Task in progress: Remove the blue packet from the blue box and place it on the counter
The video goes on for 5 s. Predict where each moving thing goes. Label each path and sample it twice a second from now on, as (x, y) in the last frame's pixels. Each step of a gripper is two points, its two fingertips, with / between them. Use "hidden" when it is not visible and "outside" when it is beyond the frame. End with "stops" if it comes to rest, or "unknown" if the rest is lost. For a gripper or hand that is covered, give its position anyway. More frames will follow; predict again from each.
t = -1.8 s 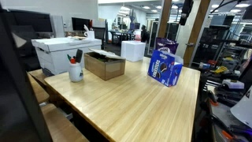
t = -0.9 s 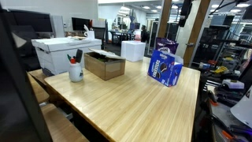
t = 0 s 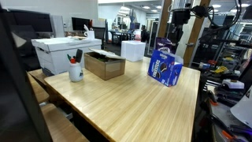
blue Oreo box: (165, 68) (165, 68) (165, 68) (165, 68) (165, 68) (165, 68) (165, 68) (166, 69) (167, 70) (168, 71) (173, 75)
gripper: (173, 50)/(173, 50) (176, 57)/(176, 57) (177, 60)/(177, 61) (171, 58)/(171, 58) (168, 55)/(168, 55) (169, 58)/(169, 59) (170, 61)/(169, 61) (170, 61)/(170, 62) (176, 62)/(170, 66) (175, 65)/(172, 67) (184, 77)/(182, 79)

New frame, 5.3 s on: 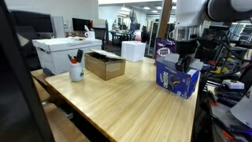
blue Oreo box: (177, 77) (171, 75) (171, 75) (171, 75) (171, 75) (171, 75) (171, 76) (171, 76) (172, 76) (174, 78) (176, 80)
gripper: (183, 78)/(181, 80) (165, 47)/(163, 47) (170, 43)/(168, 44) (177, 45)/(176, 46) (181, 57)/(181, 60) (175, 62)/(176, 65) (176, 66)/(176, 69) (176, 66)/(177, 69) (175, 66)/(176, 70) (177, 68)/(177, 73) (180, 73)/(180, 80)

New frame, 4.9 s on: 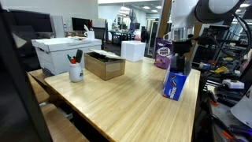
blue Oreo box: (176, 80) (177, 81) (178, 83) (178, 85) (181, 89) (180, 100) (169, 90) (166, 86) stops
gripper: (179, 72)/(179, 78) (181, 76)/(181, 83) (179, 75)/(177, 82) (180, 80)/(177, 87) (182, 91)/(180, 94) (196, 109)/(196, 110) (165, 53)/(164, 53) (165, 37)/(162, 37) (173, 38)/(168, 38) (174, 44)/(174, 44) (174, 50)/(175, 53)

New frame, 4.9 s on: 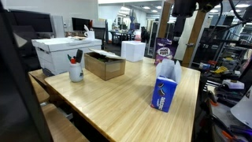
blue Oreo box: (166, 86) (166, 86) (166, 86) (166, 86) (166, 87) (166, 87) (165, 87) (166, 87) (169, 90) stops
gripper: (174, 46)/(174, 47) (174, 58)/(175, 63) (173, 61)/(173, 68) (171, 66)/(170, 75) (168, 72)/(167, 81) (166, 78)/(164, 87) (166, 83)/(164, 93) (165, 87)/(163, 94) (167, 92)/(167, 94) (170, 88)/(170, 89) (170, 77)/(170, 78)

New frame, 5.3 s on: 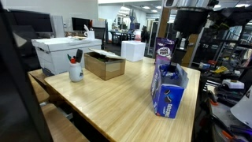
blue snack packet: (169, 72) (177, 66) (184, 61) (189, 57) (185, 61) hidden hidden hidden hidden hidden hidden
gripper: (171, 71)/(171, 72) (176, 50)/(176, 51) (183, 41)/(183, 41) (192, 57)/(192, 57) (188, 57)/(188, 57) (181, 67)/(181, 67) (179, 71)/(181, 75) (182, 73)/(189, 80) (189, 52)/(198, 58) (193, 13)/(205, 15) (189, 56)/(195, 65)

